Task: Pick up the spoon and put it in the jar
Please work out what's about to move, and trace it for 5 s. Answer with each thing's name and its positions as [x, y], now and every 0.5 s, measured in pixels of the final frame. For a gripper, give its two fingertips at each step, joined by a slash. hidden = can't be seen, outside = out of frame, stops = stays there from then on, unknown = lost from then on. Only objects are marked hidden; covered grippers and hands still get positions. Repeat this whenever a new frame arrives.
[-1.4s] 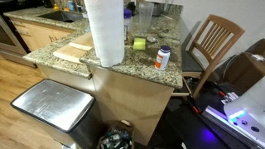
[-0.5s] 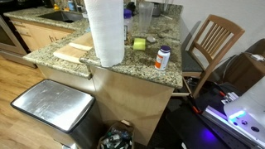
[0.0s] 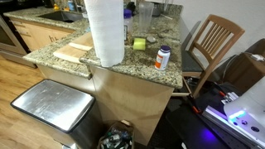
gripper: outside outside outside [198, 2]/outside [184, 22]/[181, 20] [185, 20]/[181, 20] [185, 20]/[182, 21] outside outside [180, 12]/[178, 13] [180, 17]/[178, 18]

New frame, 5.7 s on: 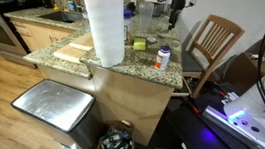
gripper: [172, 28]/[170, 30] [170, 25]/[166, 28] [169, 25]/[165, 28] [168, 27]/[165, 29] [168, 10]/[165, 12] [174, 0]/[172, 2] [167, 22]/[164, 24] [165, 32]/[162, 36] [164, 36]/[161, 40] [164, 36]/[161, 39] [163, 36]/[162, 37]

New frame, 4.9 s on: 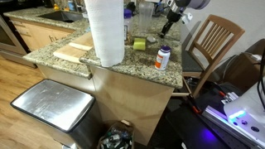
metal spoon: [167, 37] [164, 38] [163, 36] [162, 34] stops
gripper: [163, 36]/[162, 37] [161, 36]/[161, 36] [157, 33]/[157, 33] [173, 1]/[173, 1] outside outside [173, 1]/outside [175, 10]/[167, 8] [172, 22]/[163, 20] [171, 27]/[161, 26] [169, 30]/[158, 29]

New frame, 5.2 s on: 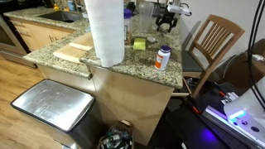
metal spoon: [161, 33] [161, 33] [162, 33] [162, 34] hidden hidden hidden hidden hidden [149, 0] [149, 0]
gripper: [168, 32]/[158, 31] [167, 34]/[157, 32] [167, 33]/[160, 33] [163, 33]/[162, 33] [162, 31]/[162, 31] [161, 15]/[161, 15] outside outside outside outside outside

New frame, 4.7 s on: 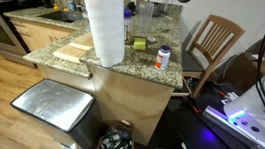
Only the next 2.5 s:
metal spoon: [149, 0] [149, 0] [149, 0] [148, 0] [149, 0] [147, 9]

